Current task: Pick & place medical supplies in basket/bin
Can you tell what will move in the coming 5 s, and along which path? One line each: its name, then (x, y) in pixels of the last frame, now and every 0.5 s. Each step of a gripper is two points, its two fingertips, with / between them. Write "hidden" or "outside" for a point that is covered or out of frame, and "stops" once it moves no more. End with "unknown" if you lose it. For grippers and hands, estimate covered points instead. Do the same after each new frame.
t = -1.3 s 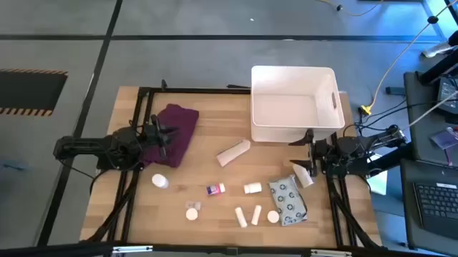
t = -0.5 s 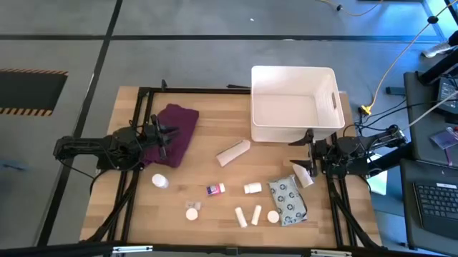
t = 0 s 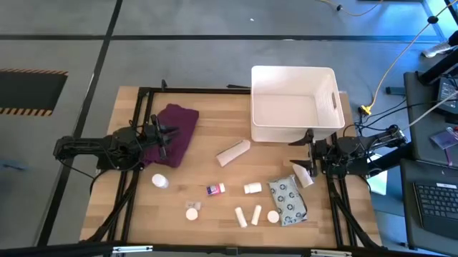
robot's right gripper: (289, 160)/(288, 145) (289, 160)/(288, 145) (289, 160)/(288, 145) (289, 160)/(288, 145) (289, 160)/(288, 145) (290, 160)/(288, 145) (293, 156)/(290, 142) (292, 156)/(289, 142) (276, 156)/(279, 142) (291, 169)/(304, 160) (299, 177)/(313, 171)

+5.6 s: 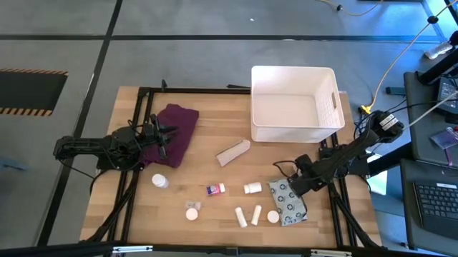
small white box: (303, 174) (299, 173) (289, 163) (269, 127) (288, 100) (276, 102) (269, 107) (261, 112) stops
robot's right gripper: (298, 180)/(311, 174) (297, 180)/(304, 177) (285, 177)/(289, 173) (268, 130)/(273, 125) (289, 99)/(295, 97) (270, 105)/(275, 104) (265, 116)/(270, 115) (259, 114)/(269, 111) (265, 103)/(277, 100) (266, 109)/(271, 97) (239, 150)/(236, 131)

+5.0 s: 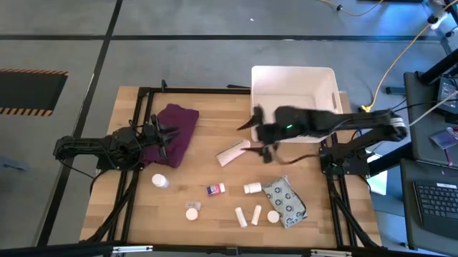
long wrapped bandage roll: (233, 153) (233, 153) (234, 153) (233, 153) (226, 152) (239, 131) (268, 96) (274, 98) (269, 102) stops
robot's right gripper: (239, 150)/(236, 131) (227, 161)/(223, 146) (229, 162)/(225, 148) (232, 157)/(230, 149) (221, 167)/(219, 161) (220, 128)/(221, 121) (263, 83)/(269, 80) (270, 96)/(276, 95) (261, 107)/(266, 106) (259, 107)/(266, 106) (257, 107)/(269, 106)

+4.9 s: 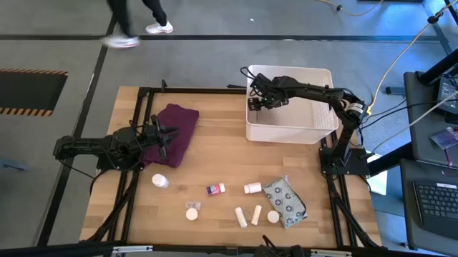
long wrapped bandage roll: (266, 100) (276, 103) (283, 104) (280, 105) (273, 106) (265, 107) stops
robot's right gripper: (257, 107)/(269, 106) (267, 103)/(278, 100) (286, 106)/(298, 104) (290, 113)/(302, 110) (269, 114)/(280, 111) (272, 108)/(283, 104) (273, 103)/(285, 96) (273, 148)/(282, 136) (287, 192)/(296, 185) (298, 184)/(307, 178) (291, 194)/(297, 189)

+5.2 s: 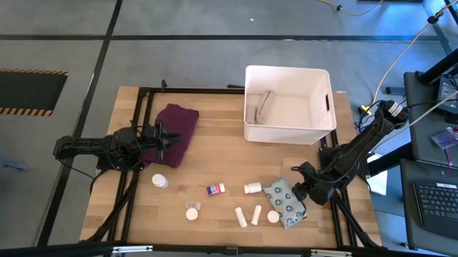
grey patterned pouch: (285, 202) (285, 202) (277, 208) (278, 211) (283, 201) (281, 185) (279, 150) (292, 90) (296, 96) (306, 107) (308, 109)
round white jar: (273, 216) (273, 216) (265, 220) stops
robot's right gripper: (292, 191)/(299, 187) (292, 196)/(299, 191) (285, 201)/(292, 196) (287, 200)/(287, 199) (290, 190)/(290, 190) (291, 178)/(291, 178) (288, 146)/(288, 145) (306, 90)/(306, 90) (306, 96)/(306, 96) (309, 102)/(309, 102) (311, 105)/(311, 105)

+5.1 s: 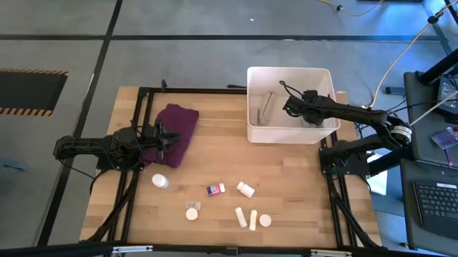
robot's left gripper: (182, 136)/(182, 139) (182, 136)/(182, 139) (182, 136)/(182, 139) (181, 133)/(182, 137) (179, 139)/(177, 149) (186, 154)/(183, 164) (168, 172)/(169, 181) (167, 170)/(169, 178) (169, 166)/(171, 177) (171, 161)/(175, 174) (164, 167)/(169, 179)
robot's right gripper: (311, 106)/(311, 106) (304, 105)/(309, 105) (294, 92)/(303, 90) (251, 137)/(252, 128) (256, 189)/(254, 180) (255, 184)/(254, 175) stops

